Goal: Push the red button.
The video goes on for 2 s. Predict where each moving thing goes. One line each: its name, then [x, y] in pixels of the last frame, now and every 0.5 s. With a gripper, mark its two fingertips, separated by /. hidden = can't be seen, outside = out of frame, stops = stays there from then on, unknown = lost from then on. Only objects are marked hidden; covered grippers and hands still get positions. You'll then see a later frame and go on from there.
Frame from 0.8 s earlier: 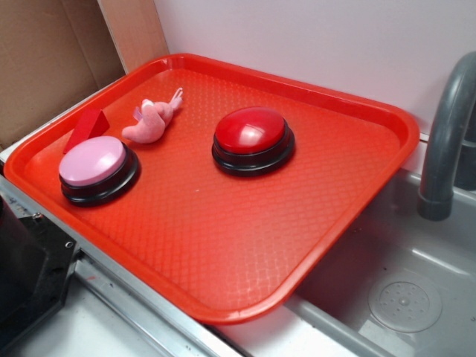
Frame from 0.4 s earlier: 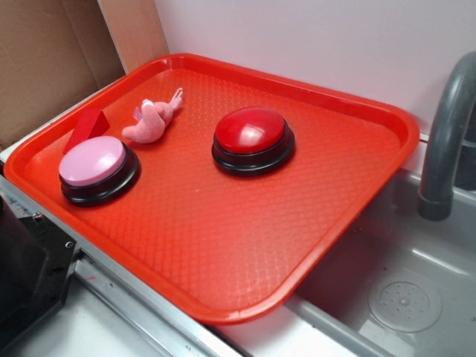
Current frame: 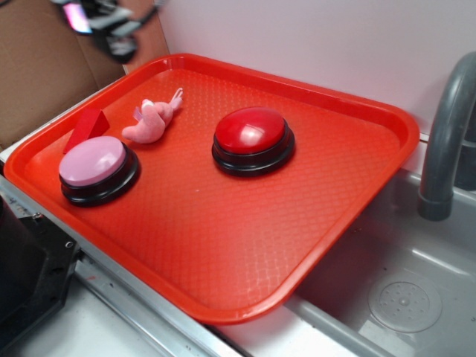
robot's right gripper: [101, 43]/[133, 64] [189, 98]/[217, 125] [239, 108]/[270, 133] [216, 90]/[246, 118] [170, 47]/[203, 70]

